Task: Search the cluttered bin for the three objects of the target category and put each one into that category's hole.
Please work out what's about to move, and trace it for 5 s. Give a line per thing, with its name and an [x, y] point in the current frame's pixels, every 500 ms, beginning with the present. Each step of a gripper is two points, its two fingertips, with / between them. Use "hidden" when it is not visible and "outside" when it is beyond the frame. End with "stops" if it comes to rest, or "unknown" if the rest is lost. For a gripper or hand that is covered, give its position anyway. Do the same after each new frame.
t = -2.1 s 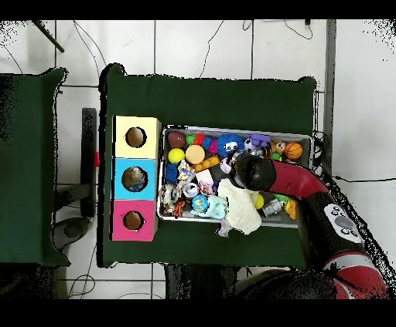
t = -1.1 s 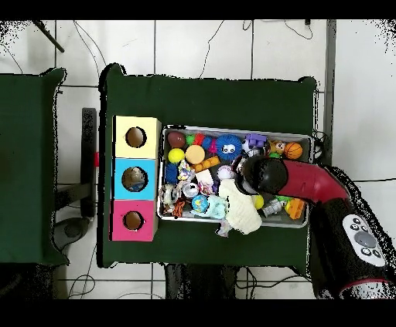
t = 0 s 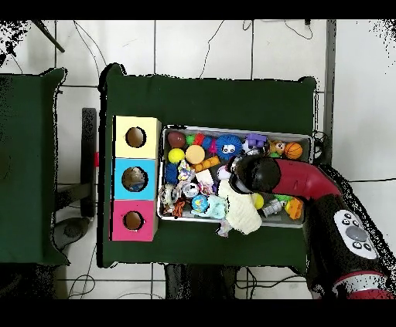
blue spiky ball: [228, 147] [228, 147] [228, 146] [228, 146] [227, 146] [226, 146] [227, 147] [227, 147] [229, 152] [230, 159] [231, 162]
white baseball: [226, 173] [225, 173] [225, 173] [221, 174] [219, 174] [218, 174] [218, 176] stops
gripper: [236, 165]/[246, 170] [233, 162]/[243, 167] [237, 153]/[247, 158] [235, 153]/[245, 158] [232, 153]/[241, 158] [230, 153]/[240, 158] [231, 154]/[237, 157] [234, 156]/[234, 156] [233, 161]/[233, 161] [232, 168]/[232, 168] [231, 171]/[231, 171]

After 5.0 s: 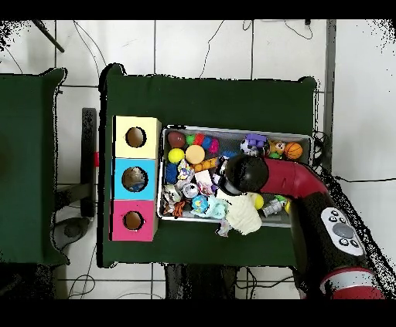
blue spiky ball: [231, 162] hidden hidden hidden hidden [218, 155] [230, 155] stops
gripper: [231, 171]/[231, 171] [231, 176]/[231, 177] [230, 174]/[230, 174] [223, 170]/[223, 170] [209, 169]/[212, 170] [200, 171]/[212, 176] [204, 168]/[215, 173] [215, 171]/[226, 175] [229, 180]/[240, 185] [226, 187]/[237, 192] [220, 183]/[231, 187]

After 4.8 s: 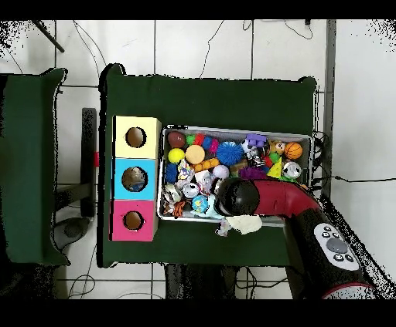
crumpled pink and white wrapper: [206, 186] [206, 186] [205, 186] [205, 186] [205, 185] [206, 184] [208, 182] [207, 183] [207, 183] [204, 184] [179, 183]
gripper: [221, 186]/[232, 190] [219, 177]/[230, 181] [217, 173]/[229, 177] [211, 177]/[223, 180] [205, 182]/[217, 185] [210, 178]/[221, 181] [215, 174]/[221, 175] [214, 175]/[221, 176] [214, 179]/[221, 181] [214, 181]/[221, 183] [193, 177]/[201, 179]

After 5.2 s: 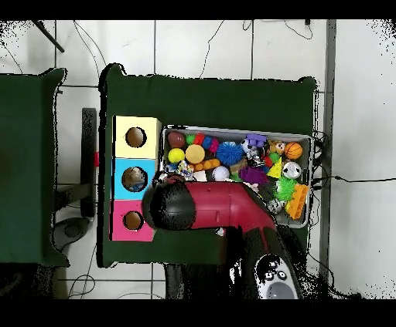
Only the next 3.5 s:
crumpled pink and white wrapper: [168, 182] [137, 179] stops
gripper: [172, 177]/[180, 179] [146, 181]/[154, 183] [148, 182]/[155, 183] [149, 176]/[156, 178] [140, 180]/[147, 182] [133, 180]/[146, 184] [137, 181]/[149, 186] [143, 181]/[155, 185]

